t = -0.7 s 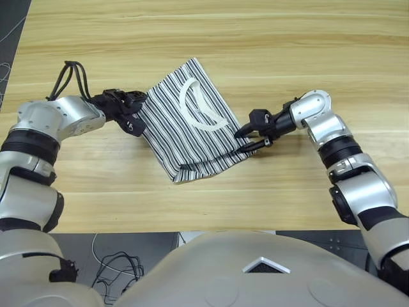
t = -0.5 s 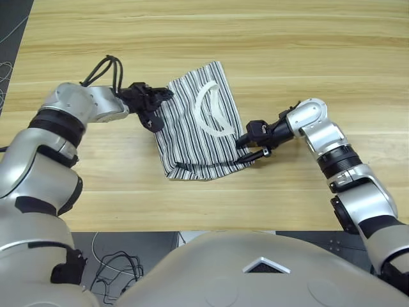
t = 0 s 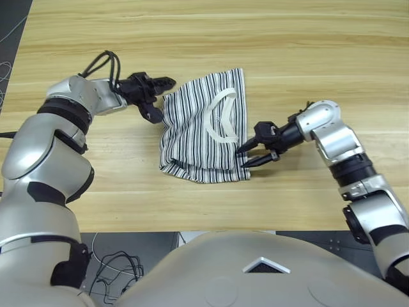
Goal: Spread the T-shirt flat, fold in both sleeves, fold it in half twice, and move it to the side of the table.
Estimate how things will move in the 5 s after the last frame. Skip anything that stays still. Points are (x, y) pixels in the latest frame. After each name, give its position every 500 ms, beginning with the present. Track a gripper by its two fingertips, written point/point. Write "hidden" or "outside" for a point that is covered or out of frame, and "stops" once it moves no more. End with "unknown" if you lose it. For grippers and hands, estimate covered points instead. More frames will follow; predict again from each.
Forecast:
striped T-shirt: (206, 129) (206, 129) (206, 129) (206, 129) (206, 129) (206, 129) (206, 129) (206, 130) (204, 130) (204, 135) (204, 140)
left gripper: (176, 82)/(165, 111) (156, 79)/(153, 107) (148, 100)/(148, 125) (158, 142)/(153, 163) (166, 146)/(160, 167) (172, 144)/(167, 166) (170, 151)/(169, 164) (171, 158)/(170, 163) (171, 157)/(170, 161) (167, 155)/(166, 159) (162, 154)/(161, 158)
right gripper: (236, 152)/(241, 166) (255, 128)/(259, 154) (262, 120)/(267, 149) (251, 138)/(259, 160) (242, 141)/(249, 165) (231, 145)/(238, 167) (231, 158)/(235, 168) (232, 166)/(235, 168) (233, 155)/(236, 157) (236, 148)/(240, 152) (241, 144)/(244, 148)

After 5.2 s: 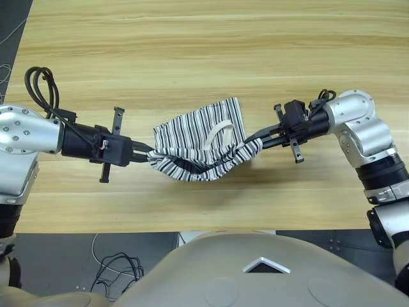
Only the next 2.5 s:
striped T-shirt: (204, 142) (199, 133) (199, 127) (199, 127) (242, 99) (327, 81)
left gripper: (160, 153)/(159, 157) (152, 122)/(152, 127) (133, 103)/(140, 114) (121, 94)/(130, 106) (135, 36)/(147, 48) outside
right gripper: (243, 142)/(246, 147) (232, 106)/(235, 113) (239, 79)/(233, 93) (226, 47)/(222, 67) (252, 71)/(251, 81) outside

